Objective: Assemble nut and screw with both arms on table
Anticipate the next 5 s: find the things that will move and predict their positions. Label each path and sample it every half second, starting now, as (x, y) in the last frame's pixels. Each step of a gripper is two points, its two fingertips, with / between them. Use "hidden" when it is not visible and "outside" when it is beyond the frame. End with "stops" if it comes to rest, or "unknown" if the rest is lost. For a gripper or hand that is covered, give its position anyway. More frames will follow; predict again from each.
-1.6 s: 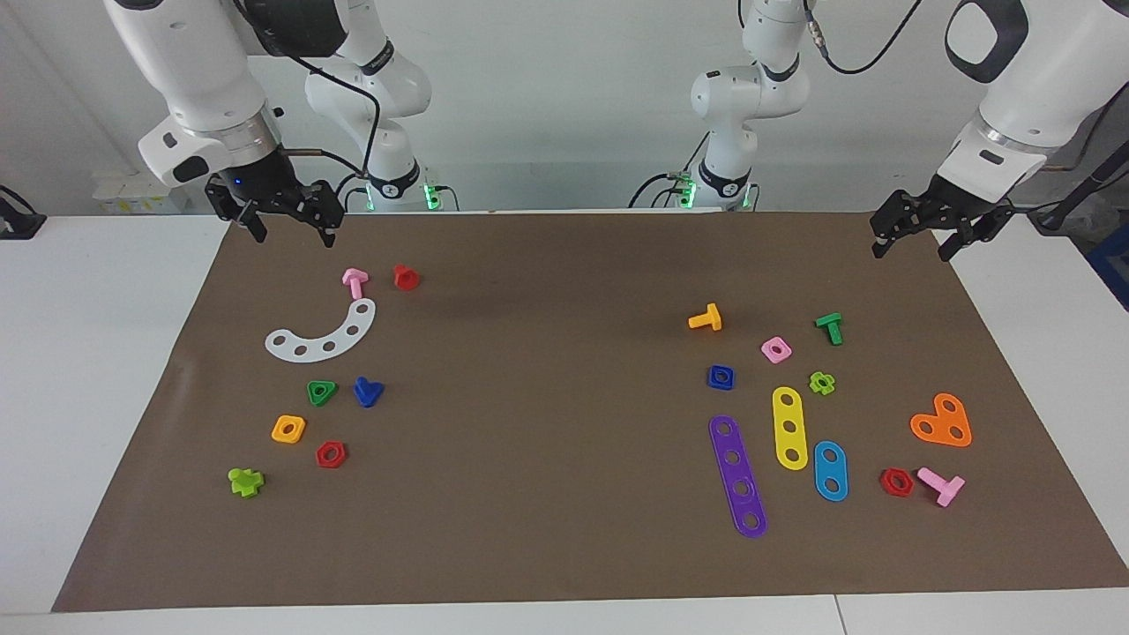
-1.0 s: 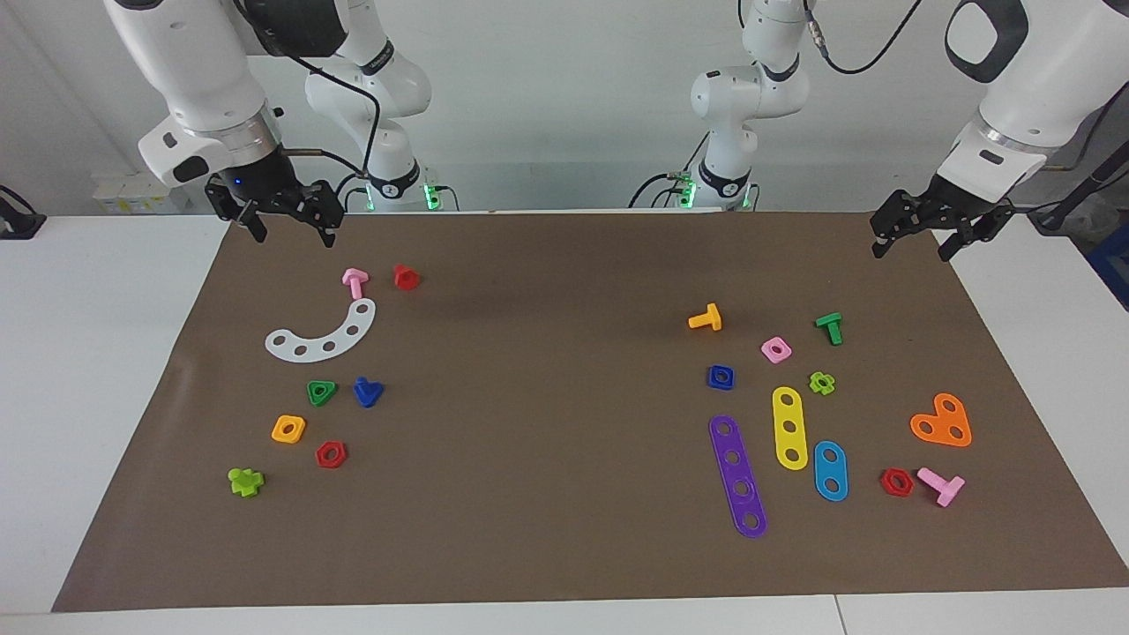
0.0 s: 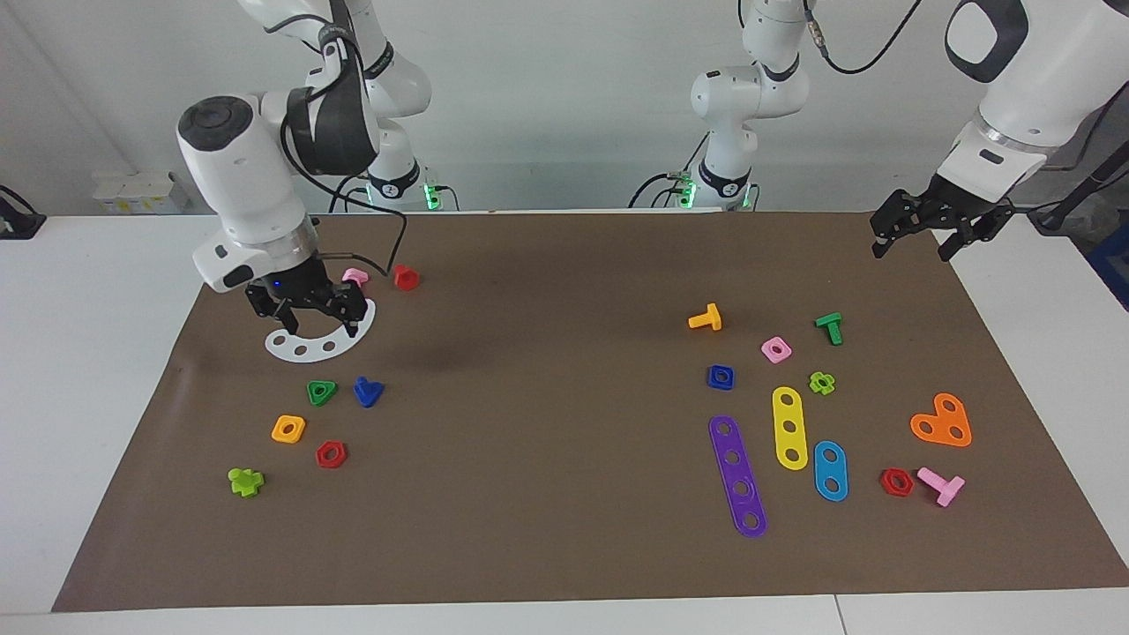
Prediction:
blue screw: (367, 392) (367, 392) (367, 392) (367, 392) (367, 392) (369, 392) (417, 383) (487, 367) (546, 351) (561, 353) (561, 353)
blue square nut: (720, 377) (720, 377) (720, 377) (720, 377) (720, 377) (720, 377) (720, 377) (720, 377) (720, 377) (722, 377) (690, 371)
robot's left gripper: (883, 251)/(944, 253) (882, 251)/(944, 253) (879, 250)/(941, 252) (858, 244)/(917, 247) (775, 296)/(828, 299) (733, 350)/(780, 355) (710, 379)/(752, 387) (708, 376)/(747, 385) (708, 375)/(738, 382) (712, 376)/(735, 381) (677, 371)/(701, 373)
robot's right gripper: (295, 330)/(350, 333) (325, 382)/(374, 384) (339, 392)/(383, 393) (348, 392)/(379, 392) (352, 393)/(377, 393) (361, 389)/(371, 389) (395, 385)/(406, 385) (492, 362)/(502, 362) (544, 351)/(553, 351) (555, 353)/(568, 353) (484, 347)/(535, 350)

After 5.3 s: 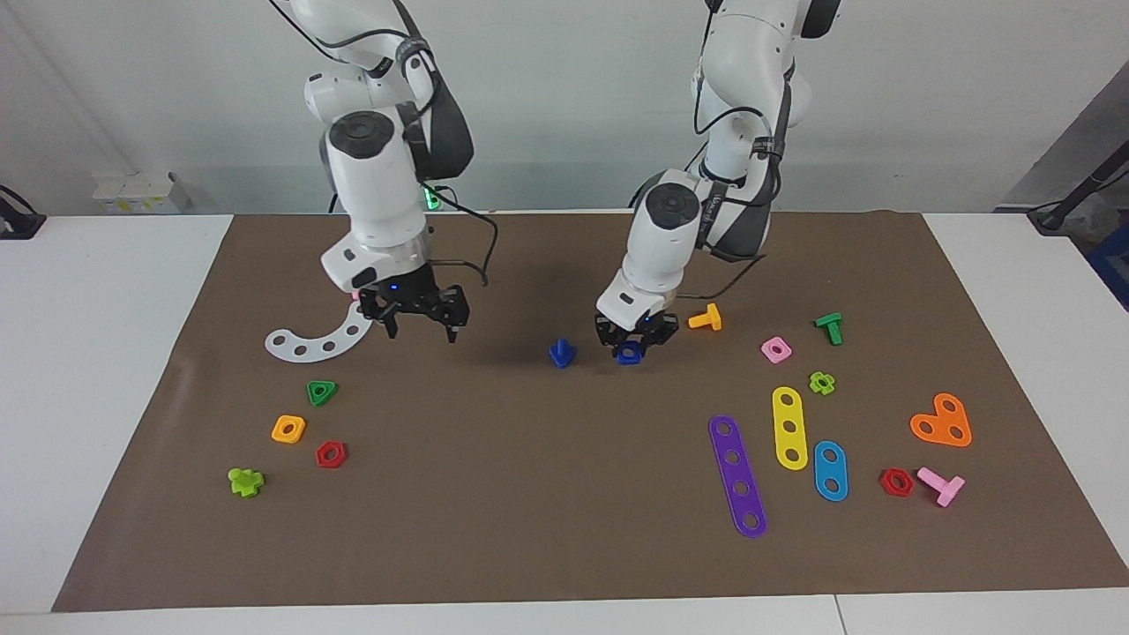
blue square nut: (628, 353) (563, 328) (559, 333) (561, 333) (561, 335) (561, 342) stops
robot's left gripper: (616, 354)/(640, 354) (549, 329)/(572, 328) (544, 334)/(566, 333) (546, 336)/(568, 334) (547, 336)/(570, 334) (547, 339)/(570, 337) (550, 345)/(572, 343) (541, 346)/(586, 342) (622, 350)/(672, 347) (781, 337)/(831, 339) (836, 278)/(892, 278)
robot's right gripper: (396, 335)/(450, 339) (294, 292)/(352, 298) (267, 261)/(331, 267) (273, 269)/(337, 274) stops

